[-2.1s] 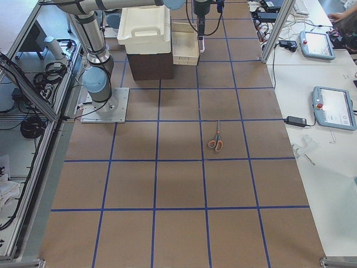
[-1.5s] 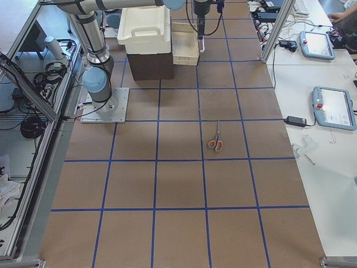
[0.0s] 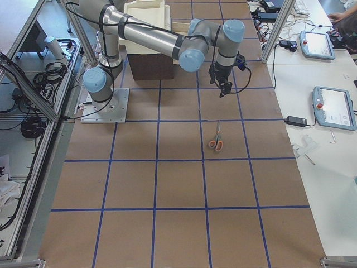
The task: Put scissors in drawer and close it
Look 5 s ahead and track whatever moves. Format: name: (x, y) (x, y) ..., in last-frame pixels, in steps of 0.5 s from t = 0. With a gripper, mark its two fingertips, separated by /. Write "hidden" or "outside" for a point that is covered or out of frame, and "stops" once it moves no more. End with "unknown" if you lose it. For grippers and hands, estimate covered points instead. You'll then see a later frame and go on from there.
orange-handled scissors: (216, 138) (216, 138) (216, 138) (216, 138) (216, 138) (216, 138) (216, 138) (218, 137) (220, 136) (221, 130) (215, 100)
robot's right gripper: (212, 84)/(221, 97) (217, 108)/(229, 119) (214, 122)/(230, 128) (213, 126)/(229, 129) (214, 130)/(229, 132) (213, 135)/(227, 137) (213, 136)/(226, 138) (215, 137)/(223, 139) (216, 138)/(222, 139) (220, 130)/(226, 131) (218, 99)/(224, 100)

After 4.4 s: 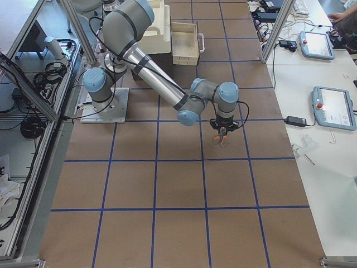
orange-handled scissors: (221, 135) (216, 104) (210, 74) (204, 44) (197, 37) (190, 31) (190, 34) (189, 37) (189, 41) stops
robot's right gripper: (220, 132)/(226, 133) (219, 104)/(225, 105) (211, 68)/(217, 70) (205, 43)/(210, 45) (196, 34)/(201, 36) (190, 30)/(195, 31) (188, 34)/(193, 34) (188, 36)/(193, 36) (187, 40)/(192, 40) stops

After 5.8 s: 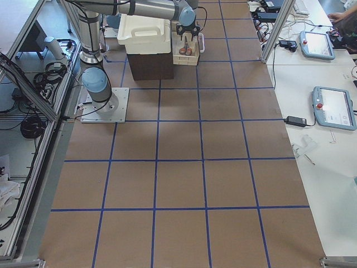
robot's left gripper: outside outside outside (204, 7)/(207, 14) (216, 23)/(219, 31) (220, 34)/(222, 42) (220, 40)/(221, 48) (211, 45)/(213, 53) (205, 49)/(208, 57) (200, 47)/(203, 56) (197, 43)/(199, 52)
robot's right gripper: (182, 40)/(191, 41) (186, 34)/(197, 35) (198, 31)/(210, 34) (204, 30)/(212, 38) (203, 31)/(205, 41) (203, 34)/(201, 45) (201, 35)/(200, 46) stops

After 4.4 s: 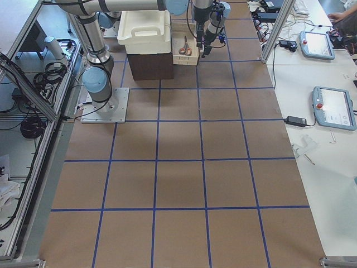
wooden drawer with white handle: (186, 43) (182, 42) (175, 42) (168, 42) (161, 41) stops
robot's left gripper: (202, 48)/(204, 57) (198, 43)/(200, 52) (192, 39)/(193, 49) (185, 38)/(186, 47) (179, 36)/(180, 46) (182, 37)/(183, 47) (192, 32)/(194, 41) (193, 13)/(195, 21) (183, 1)/(184, 8) outside outside

